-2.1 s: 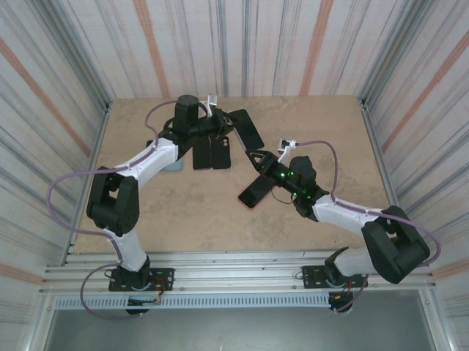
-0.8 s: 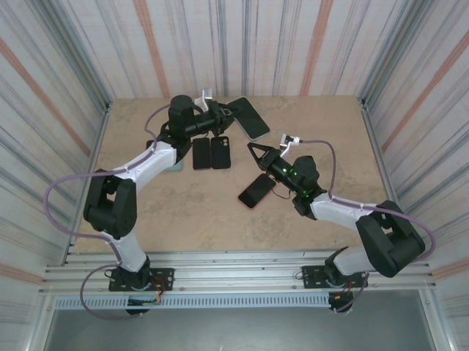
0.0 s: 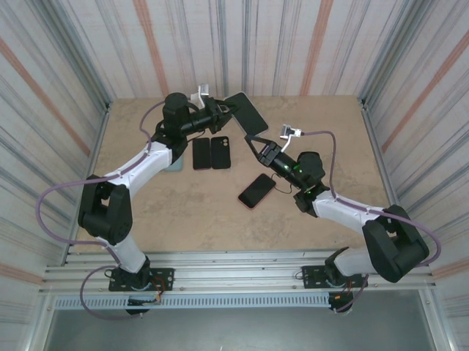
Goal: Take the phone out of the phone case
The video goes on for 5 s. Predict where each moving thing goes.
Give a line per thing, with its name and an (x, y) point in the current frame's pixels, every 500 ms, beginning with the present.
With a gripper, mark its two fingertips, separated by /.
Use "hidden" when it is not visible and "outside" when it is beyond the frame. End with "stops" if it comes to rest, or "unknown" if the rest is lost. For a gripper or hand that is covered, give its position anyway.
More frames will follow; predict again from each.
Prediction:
black phone: (246, 114) (246, 113) (246, 111) (246, 109) (248, 108) (245, 113) (241, 118) (237, 123) (233, 128) stops
clear phone case with white ring: (246, 115) (246, 114) (246, 112) (246, 110) (248, 109) (245, 113) (241, 119) (237, 124) (233, 128) stops
robot's left gripper: (238, 108)/(239, 105) (238, 107)/(238, 105) (238, 106)/(238, 104) (238, 104)/(239, 101) (240, 103)/(240, 100) (239, 107)/(240, 105) (229, 109)/(229, 108) (230, 115)/(231, 116) (230, 118)/(231, 119) (230, 119)/(230, 120) (234, 118)/(234, 118)
robot's right gripper: (247, 137)/(248, 138) (247, 137)/(247, 138) (248, 136)/(248, 137) (249, 134)/(250, 134) (252, 135)/(253, 135) (259, 138)/(264, 137) (256, 149)/(261, 140) (246, 158)/(247, 151) (243, 157)/(243, 154) (239, 159)/(240, 157) (241, 148)/(241, 148)

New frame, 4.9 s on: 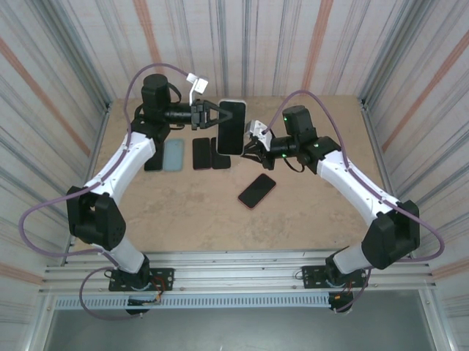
black phone: (232, 127) (233, 130) (230, 126) (230, 126) (229, 125) (229, 122) (229, 116) (237, 131) (228, 119) (229, 116) (229, 116)
clear phone case with white ring: (232, 127) (233, 130) (230, 126) (230, 126) (229, 125) (229, 122) (229, 116) (237, 131) (228, 119) (229, 116) (229, 116)
robot's left gripper: (232, 115)/(232, 116) (237, 121)/(237, 121) (229, 113)/(229, 113) (229, 113)/(230, 114) (229, 113)/(230, 113) (230, 110)/(230, 111) (230, 103)/(230, 103) (242, 120)/(242, 120) (228, 106)/(229, 106) (228, 101)/(228, 101) (228, 101)/(228, 101)
robot's right gripper: (240, 155)/(240, 152) (242, 148)/(244, 140) (243, 163)/(245, 152) (237, 157)/(237, 152) (236, 156)/(236, 154) (234, 154)/(234, 151) (234, 147)/(234, 144) (242, 123)/(242, 123) (241, 142)/(245, 132) (234, 150)/(235, 144) (233, 146)/(233, 143)

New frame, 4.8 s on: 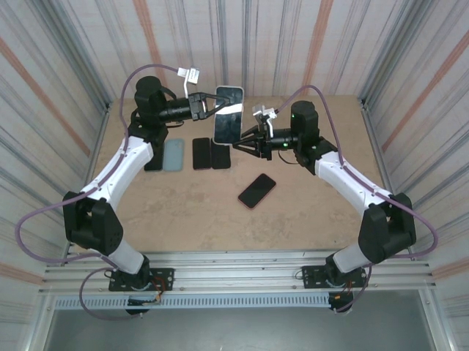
robot's left gripper: (228, 101)/(228, 101) (228, 101)/(229, 102) (229, 102)/(229, 102) (230, 99)/(230, 99) (231, 97)/(231, 97) (230, 97)/(231, 97) (228, 100)/(229, 100) (220, 97)/(221, 96) (223, 98)/(223, 96) (225, 106)/(225, 97) (218, 123)/(221, 110)
robot's right gripper: (233, 146)/(233, 142) (232, 147)/(232, 145) (232, 147)/(232, 145) (231, 145)/(231, 142) (232, 138)/(233, 135) (234, 136)/(235, 132) (234, 125)/(236, 120) (231, 128)/(233, 129) (234, 122)/(234, 122) (234, 124)/(234, 125) (240, 121)/(240, 122)

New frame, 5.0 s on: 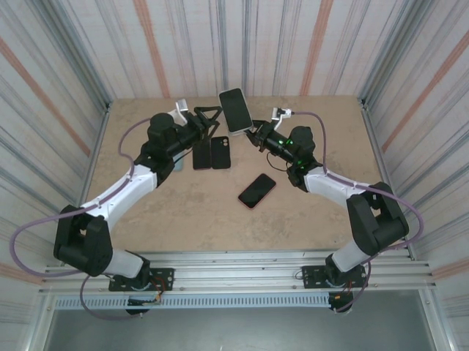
robot's left gripper: (218, 123)/(221, 109) (233, 137)/(234, 126) (238, 134)/(239, 123) (240, 137)/(241, 127) (238, 141)/(239, 131) (238, 140)/(239, 131) (240, 138)/(240, 130) (239, 137)/(239, 128) (237, 132)/(236, 125) (235, 130)/(234, 122) (235, 126)/(234, 124)
robot's right gripper: (240, 121)/(240, 123) (243, 121)/(243, 122) (238, 125)/(239, 126) (238, 126)/(239, 127) (238, 126)/(239, 127) (238, 127)/(238, 128) (240, 127)/(241, 128) (241, 126)/(241, 127) (243, 129)/(243, 130) (239, 131)/(240, 132) (240, 132)/(240, 133)

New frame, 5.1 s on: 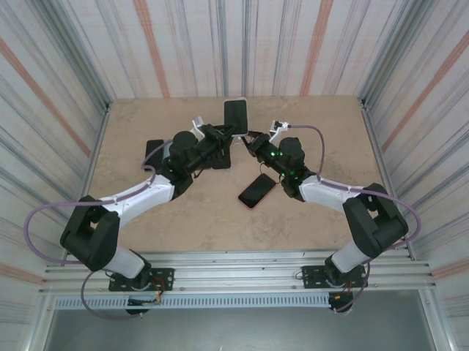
black phone: (236, 118) (243, 121) (250, 135) (252, 143) (252, 146) (251, 148) stops
clear phone case with white ring: (236, 121) (265, 118) (278, 125) (278, 135) (275, 140) (273, 146) (272, 148) stops
robot's left gripper: (236, 126)/(236, 125) (241, 129)/(241, 128) (249, 145)/(250, 143) (251, 146)/(252, 145) (252, 150)/(252, 148) (248, 159)/(252, 151) (245, 162)/(253, 151) (242, 162)/(251, 151) (239, 161)/(248, 150) (237, 150)/(249, 142) (230, 161)/(248, 162)
robot's right gripper: (241, 132)/(242, 133) (267, 125)/(268, 126) (282, 135)/(283, 137) (280, 144)/(281, 146) (278, 147)/(279, 148) (276, 152)/(276, 153) (275, 155)/(276, 156) (271, 155)/(274, 157) (271, 155)/(276, 159) (273, 153)/(285, 157) (274, 155)/(296, 159)

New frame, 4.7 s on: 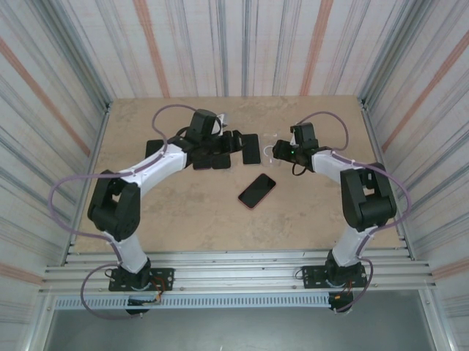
robot's left gripper: (233, 147)/(247, 142) (237, 174)/(257, 180) (240, 192)/(260, 203) (243, 191)/(262, 205) (242, 194)/(258, 208) (242, 194)/(255, 207) (240, 185)/(250, 202) (241, 180)/(247, 198) (240, 183)/(248, 200) (240, 189)/(248, 205) (241, 189)/(250, 206)
robot's right gripper: (274, 150)/(289, 154) (277, 162)/(299, 166) (280, 175)/(301, 181) (282, 176)/(302, 183) (283, 176)/(303, 183) (282, 175)/(302, 182) (280, 175)/(297, 182) (275, 171)/(289, 177) stops

